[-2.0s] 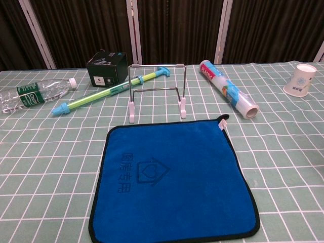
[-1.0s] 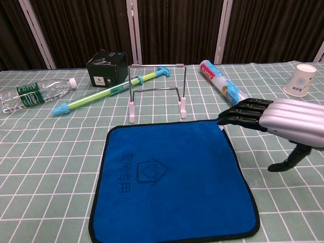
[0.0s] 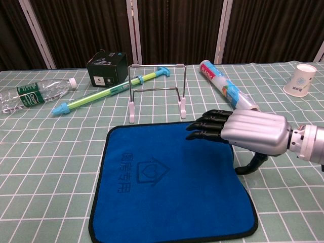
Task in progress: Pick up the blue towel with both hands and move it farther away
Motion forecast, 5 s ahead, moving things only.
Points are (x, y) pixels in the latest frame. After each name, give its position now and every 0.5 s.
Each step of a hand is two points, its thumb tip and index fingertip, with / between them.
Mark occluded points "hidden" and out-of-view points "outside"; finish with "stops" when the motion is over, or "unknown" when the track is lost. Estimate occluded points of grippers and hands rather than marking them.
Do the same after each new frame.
left robot hand: outside outside outside (4, 155)/(39, 119) (62, 164)/(94, 139) (85, 171)/(115, 149) (93, 176)/(122, 154) (99, 173)/(127, 152) (102, 175)/(128, 155) (110, 175)/(135, 159) (98, 172)/(122, 156)
right robot hand: (235, 171)/(186, 138) (225, 165)/(202, 155) (223, 164)/(215, 160) (221, 162)/(212, 159) (222, 160)/(214, 156) (221, 161)/(212, 157) (220, 162)/(211, 158) (221, 164)/(212, 160) (222, 162)/(214, 159) (223, 161)/(215, 158) (225, 160)/(216, 156)

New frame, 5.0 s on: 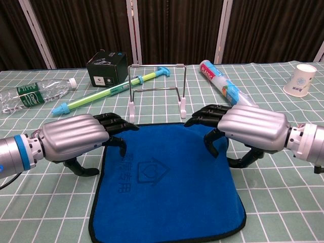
blue towel: (167, 175) (168, 175) (169, 175) (169, 173) (162, 149) (144, 94) (129, 53) (123, 42) (127, 60) (129, 75) (135, 83)
left robot hand: (98, 172)/(122, 156) (105, 173)/(128, 158) (112, 171)/(129, 162) (113, 162)/(122, 158) (111, 121)/(120, 114) (99, 55)/(110, 44) (85, 11)/(92, 1) (78, 0)/(89, 0) (77, 27)/(86, 15) (81, 48)/(90, 38) (86, 61)/(94, 51)
right robot hand: (225, 160)/(216, 156) (226, 161)/(217, 157) (227, 161)/(219, 156) (227, 156)/(218, 151) (217, 121)/(206, 113) (195, 58)/(182, 49) (178, 24)/(166, 14) (172, 14)/(162, 2) (178, 37)/(168, 29) (180, 55)/(171, 48) (184, 61)/(176, 53)

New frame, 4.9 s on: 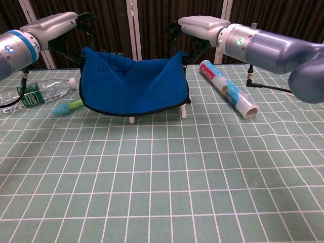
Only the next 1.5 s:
blue towel: (134, 83) (137, 85) (142, 86) (148, 87)
left robot hand: (85, 60)/(94, 50) (88, 65)/(95, 54) (81, 71)/(89, 41) (49, 69)/(58, 27)
right robot hand: (184, 61)/(175, 53) (186, 62)/(178, 55) (194, 73)/(177, 41) (223, 78)/(202, 30)

